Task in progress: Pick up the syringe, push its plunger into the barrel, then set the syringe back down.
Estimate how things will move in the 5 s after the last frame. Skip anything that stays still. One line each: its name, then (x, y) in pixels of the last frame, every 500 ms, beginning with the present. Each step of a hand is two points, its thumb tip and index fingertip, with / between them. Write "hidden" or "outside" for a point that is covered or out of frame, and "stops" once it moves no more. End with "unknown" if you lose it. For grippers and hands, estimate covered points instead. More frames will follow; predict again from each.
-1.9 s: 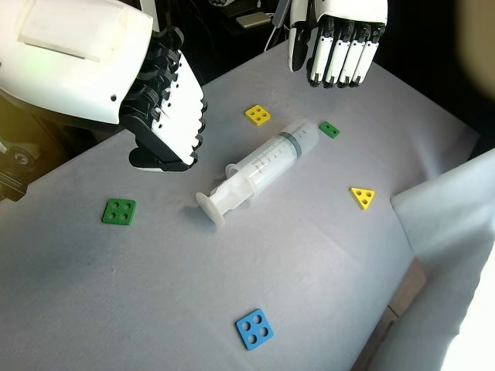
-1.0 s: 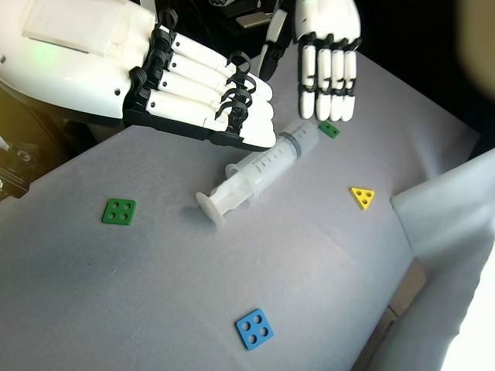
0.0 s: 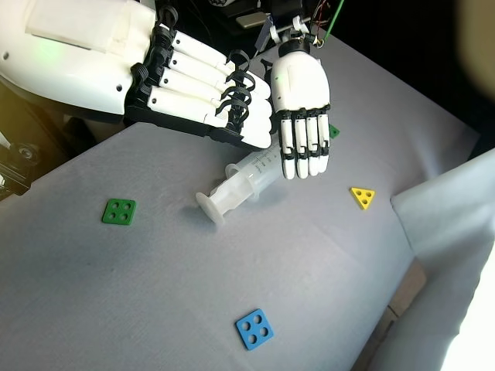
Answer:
large translucent plastic syringe: (261, 169) (261, 169) (261, 169) (260, 166) (259, 163) (257, 159) (260, 153) (271, 147) (276, 143) (278, 143) (287, 141)
left robot hand: (196, 71)/(269, 92) (198, 76)/(270, 106) (197, 77)/(265, 113) (196, 74)/(261, 137) (196, 77)/(252, 154) (194, 86)/(239, 179) (182, 126)/(210, 227) (174, 159)/(192, 249) (193, 155)/(207, 237) (221, 99)/(238, 191) (244, 111)/(253, 196)
right robot hand: (255, 133)/(289, 179) (246, 139)/(276, 186) (247, 143)/(285, 194) (247, 143)/(278, 197) (249, 143)/(273, 189) (249, 142)/(267, 183) (253, 134)/(273, 181) (267, 125)/(290, 177) (271, 121)/(296, 174) (273, 121)/(297, 172) (279, 119)/(305, 172)

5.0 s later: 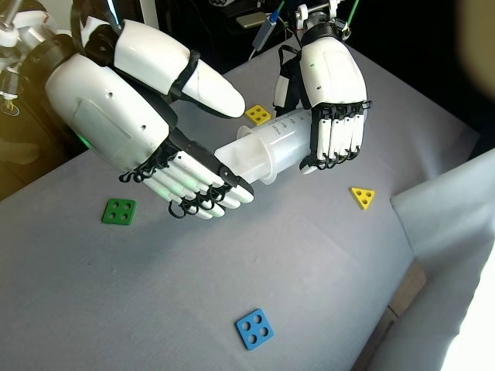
large translucent plastic syringe: (287, 141) (299, 139) (309, 136) (317, 132) (316, 132) (299, 135) (285, 139) (271, 144) (263, 147) (260, 147) (258, 169)
left robot hand: (244, 111)/(253, 196) (267, 107)/(275, 195) (289, 97)/(296, 186) (308, 77)/(314, 167) (310, 62)/(319, 154) (249, 93)/(270, 188) (192, 78)/(246, 151) (170, 40)/(234, 78) (167, 44)/(229, 74) (166, 47)/(228, 77) (166, 48)/(228, 79)
right robot hand: (279, 119)/(305, 172) (285, 120)/(314, 170) (289, 119)/(320, 169) (291, 117)/(322, 168) (288, 117)/(317, 169) (277, 118)/(300, 170) (268, 124)/(284, 172) (258, 129)/(268, 173) (250, 131)/(260, 174) (247, 131)/(256, 173) (224, 138)/(265, 188)

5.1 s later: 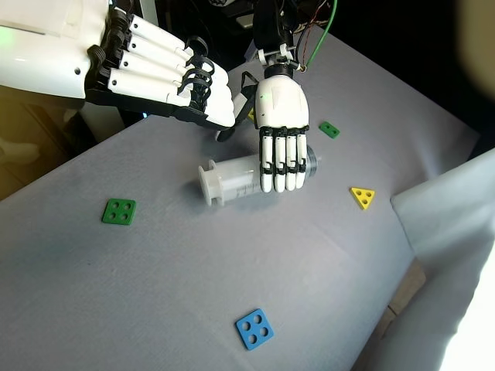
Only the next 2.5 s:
large translucent plastic syringe: (258, 175) (269, 198) (274, 207) stops
left robot hand: (166, 48)/(227, 79) (166, 49)/(228, 81) (166, 49)/(229, 81) (155, 59)/(200, 86) (143, 68)/(171, 91) (131, 77)/(142, 97)
right robot hand: (219, 139)/(267, 192) (230, 117)/(268, 192) (217, 85)/(258, 136) (244, 73)/(252, 102) (271, 60)/(247, 67) (298, 48)/(241, 32)

